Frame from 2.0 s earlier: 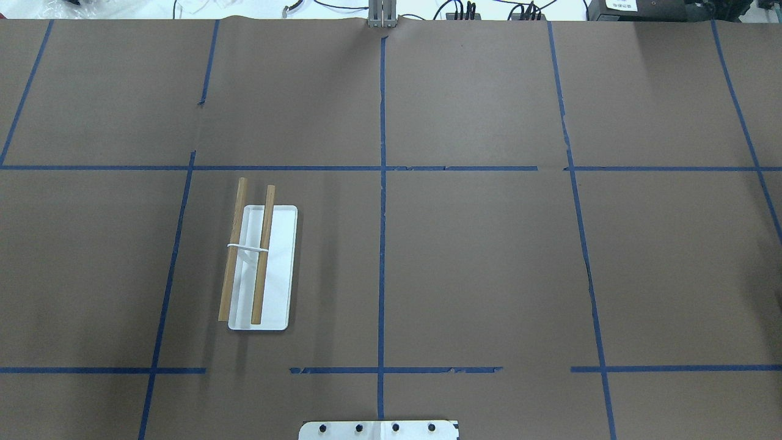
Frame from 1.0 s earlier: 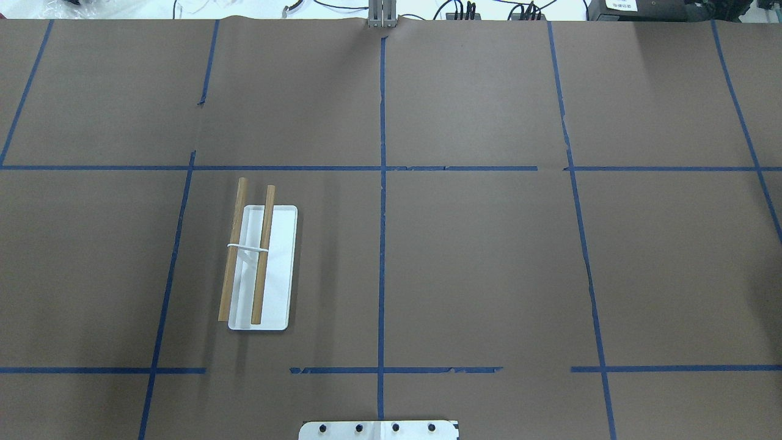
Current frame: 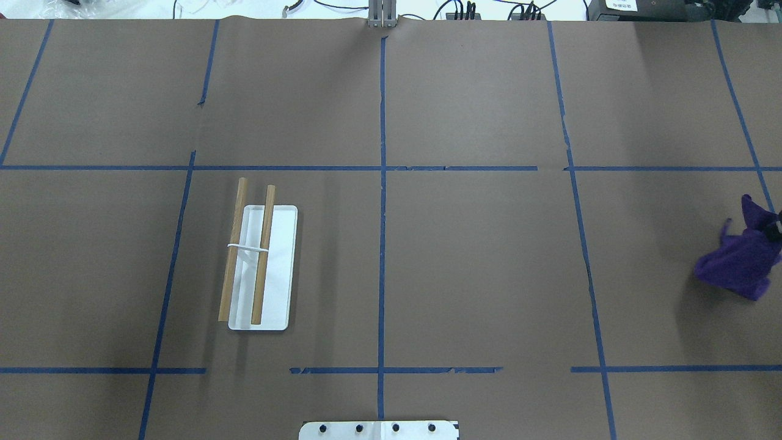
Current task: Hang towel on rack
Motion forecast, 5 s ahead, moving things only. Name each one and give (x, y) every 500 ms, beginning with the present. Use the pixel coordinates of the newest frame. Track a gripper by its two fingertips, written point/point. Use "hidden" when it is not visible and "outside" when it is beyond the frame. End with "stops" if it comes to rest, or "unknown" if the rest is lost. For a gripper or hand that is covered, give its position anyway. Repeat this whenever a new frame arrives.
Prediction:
purple towel: (742, 255) (572, 222) (431, 227) (385, 215) (348, 203) (338, 218) (337, 219) (337, 221) (337, 218) (331, 204) (288, 235)
robot's left gripper: outside outside (58, 144)/(89, 126) (179, 153)/(215, 121) (258, 182)/(295, 138) (295, 182)/(333, 133) (308, 176)/(345, 130) (316, 172)/(342, 140) (330, 159)/(330, 158) (321, 163)/(322, 163) (250, 202)/(250, 201)
robot's right gripper: (767, 234)/(768, 234) (611, 191)/(611, 191) (454, 180)/(455, 181) (379, 169)/(380, 169) (342, 156)/(343, 156) (327, 172)/(329, 172) (326, 177)/(328, 177) (327, 178)/(328, 179) (328, 180)/(329, 180) (340, 186)/(375, 192) (416, 192)/(473, 204)

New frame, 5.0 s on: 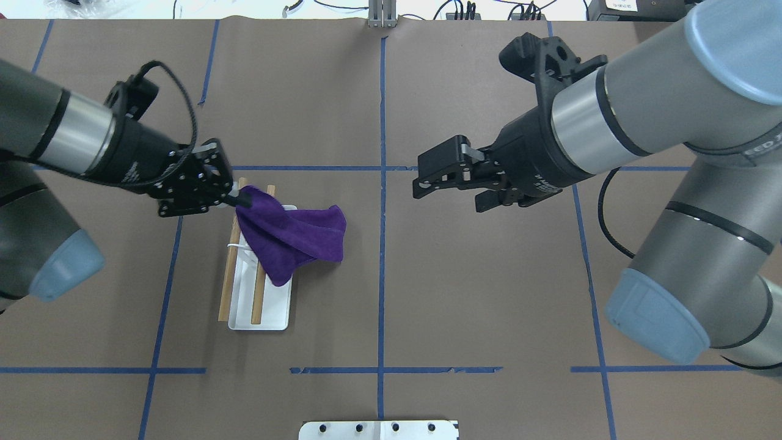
purple towel: (288, 235) (235, 234) (235, 238) (262, 243) stops
robot's left gripper: (250, 202)/(250, 201) (144, 206)/(145, 206) (106, 206)/(112, 201) (71, 209)/(102, 183) (2, 183)/(36, 172) outside outside outside outside outside outside
robot's right gripper: (416, 192)/(473, 204) (484, 168)/(536, 186) (535, 149)/(585, 170) (605, 146)/(655, 160) (731, 160)/outside outside outside outside outside outside outside

